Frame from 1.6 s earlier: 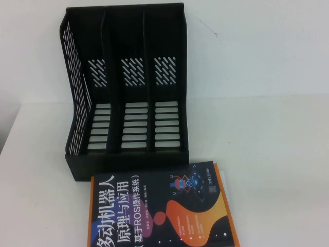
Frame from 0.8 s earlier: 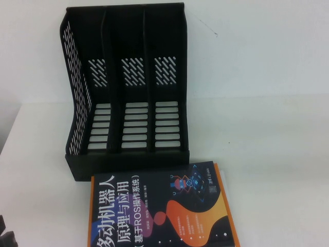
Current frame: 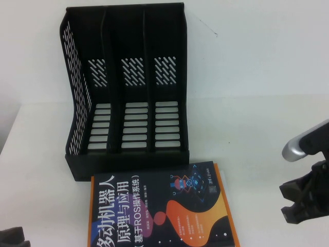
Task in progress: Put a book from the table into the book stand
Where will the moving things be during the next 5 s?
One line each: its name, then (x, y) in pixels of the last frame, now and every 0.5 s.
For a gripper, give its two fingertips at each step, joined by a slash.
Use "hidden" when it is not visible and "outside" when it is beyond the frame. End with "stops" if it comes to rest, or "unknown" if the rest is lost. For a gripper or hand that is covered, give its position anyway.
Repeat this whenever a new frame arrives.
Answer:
dark book with colourful cover: (156, 210) (156, 210) (156, 210) (156, 210) (156, 210) (156, 210) (156, 210) (156, 210) (156, 210) (152, 211) (140, 212)
left gripper: (22, 230)/(29, 243) (51, 241)/(52, 246) (57, 230)/(58, 239) (62, 230)/(63, 238) (64, 226)/(65, 237) (64, 219)/(63, 232) (65, 214)/(66, 227) (67, 209)/(68, 222) (67, 208)/(69, 221) (66, 206)/(68, 219) (58, 196)/(60, 206)
right gripper: (281, 188)/(282, 211) (273, 189)/(275, 201) (261, 192)/(263, 201) (255, 199)/(258, 207) (242, 203)/(245, 211) (222, 204)/(226, 213) (223, 206)/(227, 215) (224, 208)/(229, 216) (218, 202)/(222, 210) (208, 195)/(211, 203) (198, 192)/(202, 200)

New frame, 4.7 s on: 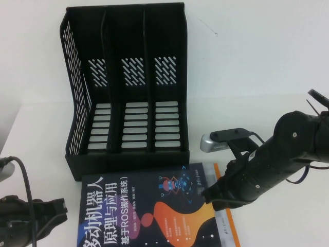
dark book with colourful cover: (144, 212) (136, 212) (124, 213) (124, 213) (124, 213) (124, 213) (124, 213) (126, 213) (119, 211) (108, 200) (131, 207)
white book with orange edges: (159, 214) (159, 214) (159, 214) (159, 214) (159, 214) (159, 214) (159, 214) (160, 214) (153, 214) (143, 213) (162, 215)
left gripper: (65, 204)/(66, 217) (53, 190)/(57, 199) (44, 196)/(46, 204) (46, 196)/(47, 205) (51, 196)/(44, 213) (51, 198)/(43, 213) (69, 201)/(60, 219) (93, 208)/(83, 218) (89, 206)/(80, 213) (79, 190)/(71, 198) (102, 199)/(93, 207)
right gripper: (202, 193)/(206, 201) (196, 191)/(199, 199) (188, 182)/(191, 190) (241, 162)/(243, 171) (279, 197)/(281, 207) (285, 205)/(287, 216) (284, 205)/(286, 217) (284, 202)/(286, 214) (286, 195)/(287, 207) (285, 198)/(286, 209) (268, 202)/(269, 214)

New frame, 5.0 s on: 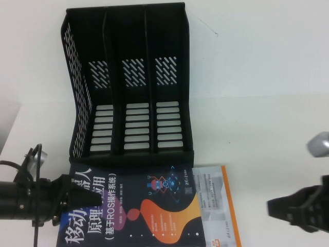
dark book with colourful cover: (131, 207) (135, 206) (129, 209) (98, 202) (85, 170) (71, 110) (61, 60) (53, 45) (48, 46) (43, 41) (55, 59)
left gripper: (102, 199)/(93, 207) (105, 196)/(96, 204) (98, 202)/(89, 209) (67, 191)/(60, 199) (55, 152)/(49, 160) (42, 84)/(36, 91) (38, 27)/(32, 33) (34, 11)/(27, 15) (29, 12)/(23, 16) (24, 7)/(18, 11) (43, 20)/(35, 24)
right gripper: (268, 202)/(269, 214) (230, 209)/(230, 219) (209, 215)/(210, 224) (212, 212)/(213, 222) (221, 200)/(222, 210) (235, 192)/(236, 204) (258, 205)/(260, 218) (275, 215)/(278, 228) (281, 218)/(284, 231) stops

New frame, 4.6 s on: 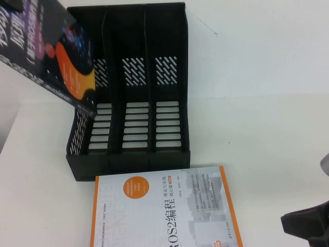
dark book with colourful cover: (42, 40) (58, 63) (74, 86) (83, 99) (82, 95) stops
left gripper: (23, 6)/(17, 10) (47, 24)/(39, 28) (72, 41)/(61, 45) (67, 36)/(57, 39) (29, 4)/(21, 7) outside (61, 161)/(54, 177) (53, 161)/(46, 183) (46, 162)/(38, 189) (23, 193)/(25, 208) (9, 209)/(14, 219)
right gripper: (281, 218)/(284, 231) (281, 218)/(284, 231) (281, 218)/(284, 231) (282, 219)/(285, 232) (283, 222)/(285, 234) (274, 222)/(277, 234) (270, 222)/(273, 234) (283, 215)/(287, 226) (297, 207)/(300, 219) outside outside

